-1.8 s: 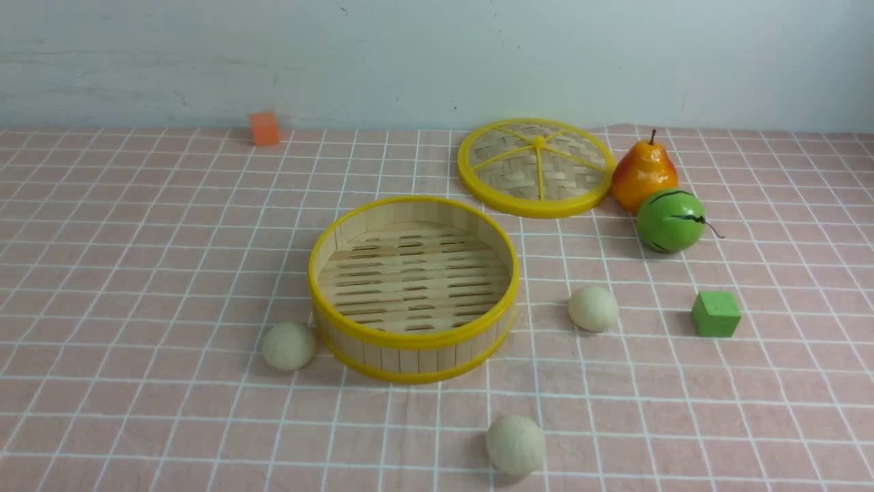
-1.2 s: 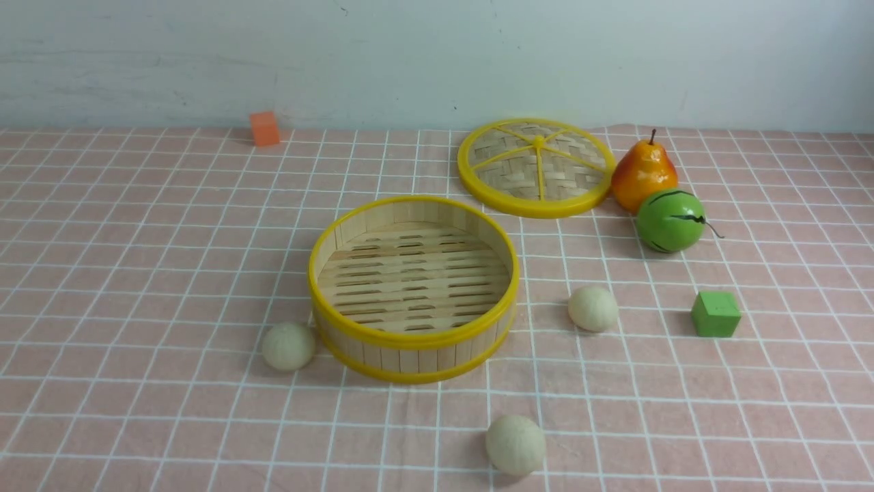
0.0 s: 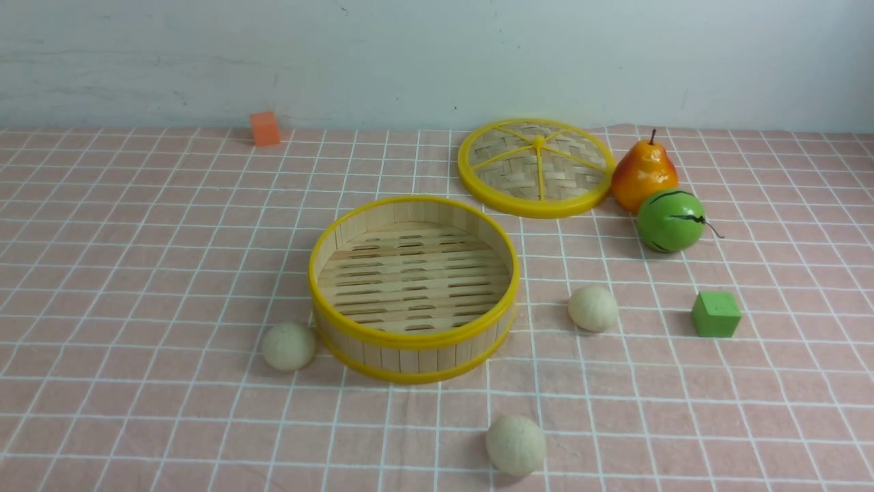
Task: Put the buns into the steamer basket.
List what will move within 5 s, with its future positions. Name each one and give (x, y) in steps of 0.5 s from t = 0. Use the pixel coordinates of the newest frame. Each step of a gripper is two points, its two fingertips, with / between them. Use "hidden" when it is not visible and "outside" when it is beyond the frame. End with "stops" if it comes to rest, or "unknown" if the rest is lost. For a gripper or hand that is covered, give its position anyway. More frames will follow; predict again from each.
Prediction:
white bun: (288, 346) (288, 346) (288, 346) (288, 346) (288, 346) (288, 346) (283, 333) (400, 265) (399, 280) (391, 288) (391, 288)
robot's left gripper: outside outside/(46, 488) (20, 367)/(20, 367) (152, 314)/(152, 314) (264, 306)/(325, 317) (281, 329)/(334, 337) (297, 340)/(322, 342) (436, 211)/(438, 211) (393, 277)/(443, 284) (354, 181)/(412, 192) (200, 77)/(209, 78)
robot's right gripper: outside outside outside (807, 278)/(807, 277) (676, 423)/(677, 422) (684, 412)/(685, 410) (678, 404)/(680, 401) (673, 405)/(676, 401) (669, 416)/(674, 410) (617, 359)/(663, 310) (502, 405)/(538, 354)

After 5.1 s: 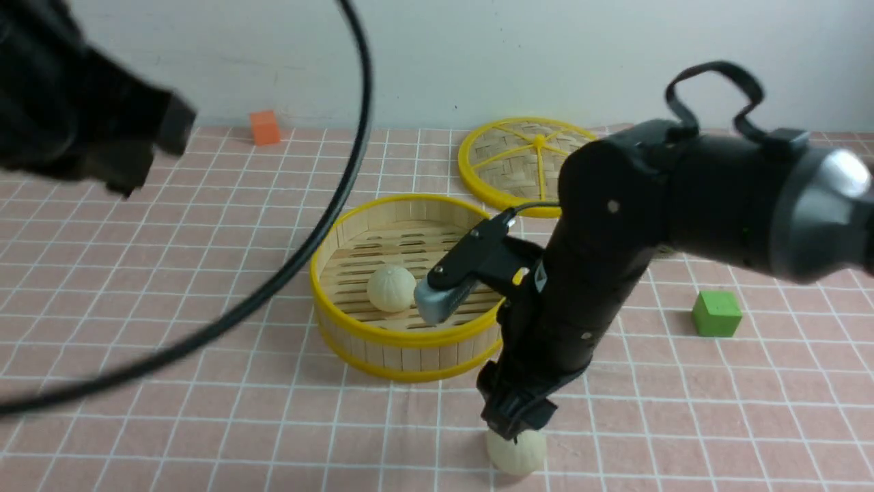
white bun: (516, 444) (484, 383) (451, 322) (445, 289) (469, 289) (483, 290) stops
white bun: hidden hidden hidden (593, 307) (593, 307) (594, 308) (596, 310) (526, 248) (456, 235) (434, 259) (427, 264)
robot's left gripper: (154, 147)/(154, 147) outside outside outside outside outside outside outside outside outside outside
robot's right gripper: (497, 428)/(529, 382) (500, 468)/(522, 443) (445, 263)/(448, 261) (430, 291)/(455, 268) (469, 242)/(514, 202) (578, 253)/(628, 227) (568, 309)/(615, 293) (554, 255)/(558, 253) (432, 250)/(448, 241) (431, 164)/(490, 138) (528, 89)/(528, 89)

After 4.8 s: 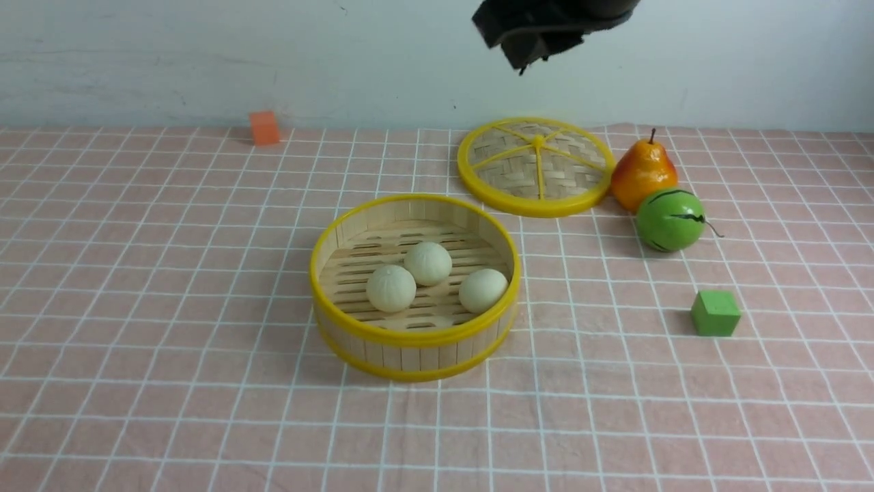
robot's right gripper: (507, 56)/(532, 45) (583, 127)/(584, 127) (771, 141)/(774, 139) (797, 161)/(803, 157) (838, 365)/(838, 365) outside outside stops

